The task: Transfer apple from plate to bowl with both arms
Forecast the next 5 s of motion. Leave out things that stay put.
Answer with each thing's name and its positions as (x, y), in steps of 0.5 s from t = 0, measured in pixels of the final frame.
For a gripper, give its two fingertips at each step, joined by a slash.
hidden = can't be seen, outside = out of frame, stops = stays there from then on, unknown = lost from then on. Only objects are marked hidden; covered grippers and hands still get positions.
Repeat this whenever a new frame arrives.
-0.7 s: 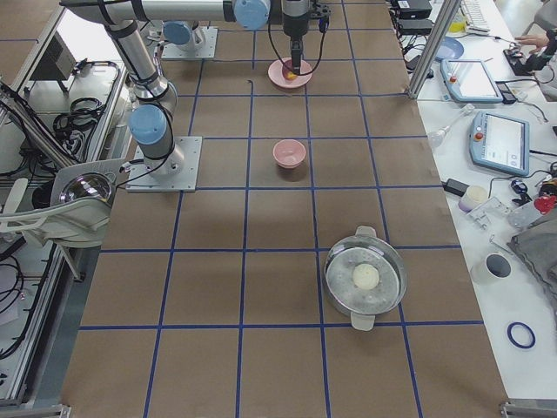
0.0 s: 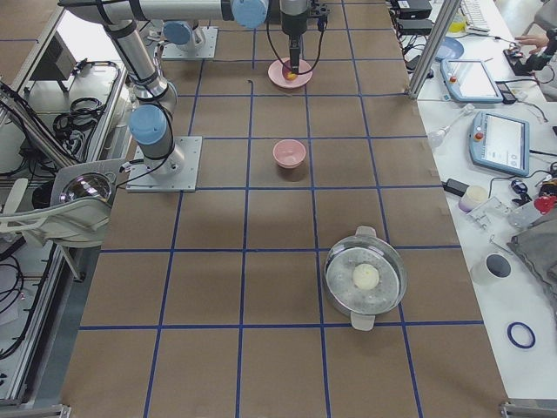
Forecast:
red-yellow apple: (290, 71) (290, 71) (290, 71) (290, 71) (290, 71) (290, 71) (295, 62) (301, 51) (307, 39) stops
small pink bowl: (289, 153) (289, 153) (289, 153) (289, 153) (289, 153) (289, 153) (289, 153) (289, 153) (289, 153) (294, 146) (297, 135)
left gripper: (294, 73)/(294, 70) (294, 75)/(294, 71) (294, 76)/(294, 72) (296, 83)/(296, 79) (299, 101)/(300, 96) (303, 119)/(304, 114) (300, 137)/(301, 131) (296, 154)/(297, 148) (292, 172)/(293, 164) (295, 165)/(296, 159) (297, 152)/(298, 149)

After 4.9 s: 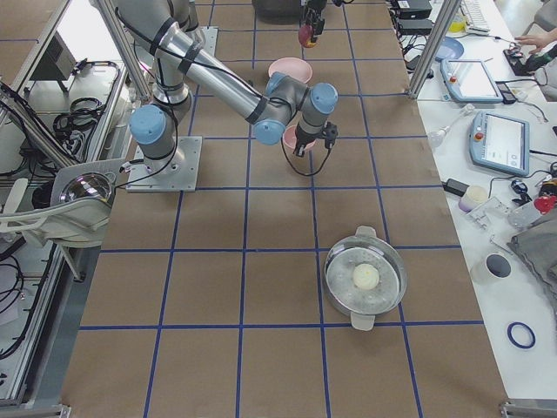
red-yellow apple: (307, 37) hidden hidden hidden hidden hidden (285, 102) stops
small pink bowl: (298, 138) (290, 115) (284, 98) (283, 101) stops
left gripper: (298, 156)/(298, 152) (292, 130)/(293, 126) (290, 113)/(291, 109) (296, 123)/(297, 117) (298, 124)/(299, 119) (297, 119)/(298, 114) (296, 114)/(296, 109) (293, 104)/(294, 100) (290, 93)/(291, 89) (292, 87)/(293, 83) (295, 81)/(295, 77)
right gripper: (313, 40)/(309, 31) (310, 46)/(306, 37) (307, 50)/(304, 42) outside outside outside outside outside outside outside outside

